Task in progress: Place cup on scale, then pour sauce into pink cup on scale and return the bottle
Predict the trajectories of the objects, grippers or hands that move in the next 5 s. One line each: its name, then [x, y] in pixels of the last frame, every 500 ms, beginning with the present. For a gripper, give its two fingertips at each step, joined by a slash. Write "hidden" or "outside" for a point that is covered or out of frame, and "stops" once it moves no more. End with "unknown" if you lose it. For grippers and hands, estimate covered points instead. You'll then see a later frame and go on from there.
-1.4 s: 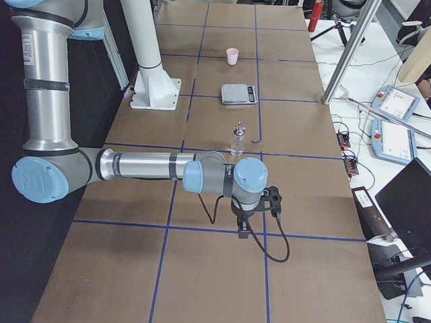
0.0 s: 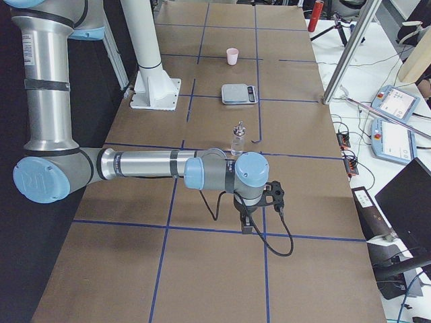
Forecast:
pink cup: [232, 57] [232, 57] [232, 57] [232, 57] [232, 57] [231, 58] [234, 66] [237, 74] [239, 81] [238, 83] [236, 85]
robot's left gripper: [260, 6]/[255, 10] [246, 28]/[246, 31] [236, 41]/[238, 46] [232, 46]/[234, 51] [230, 49]/[231, 54] [231, 52]/[231, 53] [242, 47]/[242, 47] [242, 62]/[242, 62] [235, 80]/[235, 80] stops

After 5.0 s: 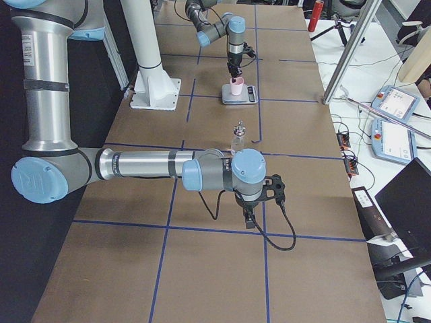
robot's left gripper: [234, 82]/[234, 82] [232, 76]/[236, 81] [233, 63]/[238, 69] [240, 49]/[244, 55] [248, 31]/[249, 37] [252, 22]/[252, 29] [251, 20]/[250, 27] [251, 15]/[247, 23] [253, 10]/[249, 18] stops
robot's right gripper: [245, 198]/[249, 222] [245, 198]/[249, 223] [245, 179]/[246, 203] [229, 128]/[226, 149] [224, 104]/[220, 123] [220, 110]/[217, 128] [221, 117]/[218, 133] [227, 131]/[225, 146] [229, 134]/[228, 148] [232, 135]/[231, 148] [239, 136]/[237, 149]

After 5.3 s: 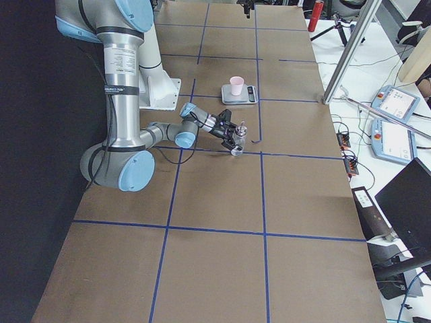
clear glass sauce bottle: [239, 140] [243, 136] [247, 133] [247, 116] [245, 93] [244, 81] [243, 86] [243, 91] [244, 87] [246, 82] [246, 87]
robot's left gripper: [254, 10]/[250, 18] [254, 11]/[250, 18] [253, 11]/[249, 19] [255, 8]/[250, 15] [257, 0]/[251, 8] outside/[252, 6] stops
robot's right gripper: [243, 137]/[242, 149] [247, 140]/[247, 150] [251, 132]/[252, 142] [253, 112]/[256, 119] [252, 100]/[257, 101] [247, 91]/[251, 86] [247, 95]/[250, 87] [248, 98]/[251, 88] [250, 91]/[253, 79] stops

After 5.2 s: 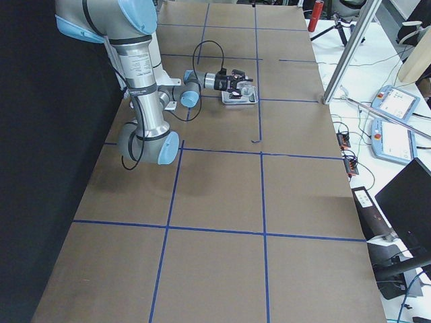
clear glass sauce bottle: [246, 89] [243, 85] [241, 85] [243, 97] [245, 109] [244, 119] [241, 126] [237, 133] [236, 136] stops
robot's right gripper: [251, 94]/[253, 82] [249, 96]/[252, 88] [247, 92]/[250, 89] [247, 97]/[251, 99] [250, 111]/[253, 118] [249, 125]/[249, 135] [247, 134]/[246, 144] [243, 135]/[242, 144] [242, 137]/[242, 146] stops

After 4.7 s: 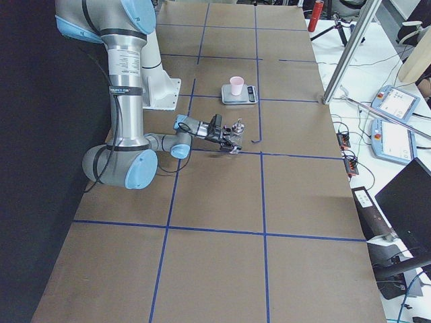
robot's left gripper: outside/[257, 5] outside/[257, 5] outside/[257, 5] outside/[258, 5] outside/[258, 5] outside/[258, 5] outside/[258, 5] outside/[258, 5] outside/[257, 5] outside/[253, 7] outside/[245, 6]
robot's right gripper: [242, 139]/[242, 149] [242, 139]/[241, 150] [241, 136]/[240, 150] [240, 133]/[239, 146] [237, 134]/[236, 148] [231, 133]/[231, 147] [219, 124]/[219, 138] [210, 123]/[209, 135] [220, 127]/[223, 143] [232, 169]/[239, 189] [226, 203]/[231, 226]

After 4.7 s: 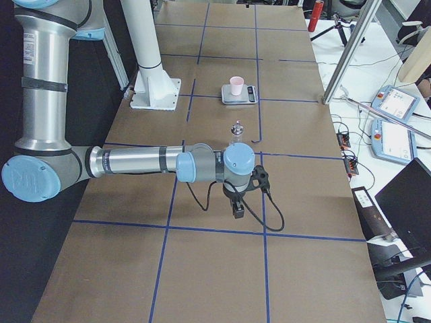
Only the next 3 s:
robot's left gripper: [255, 1]/[249, 7] outside/[244, 2] outside outside stops
robot's right gripper: [229, 190]/[235, 213] [226, 206]/[231, 230] [227, 206]/[231, 230] [228, 206]/[231, 230] [231, 201]/[233, 225] [233, 198]/[233, 222] [234, 197]/[234, 221]

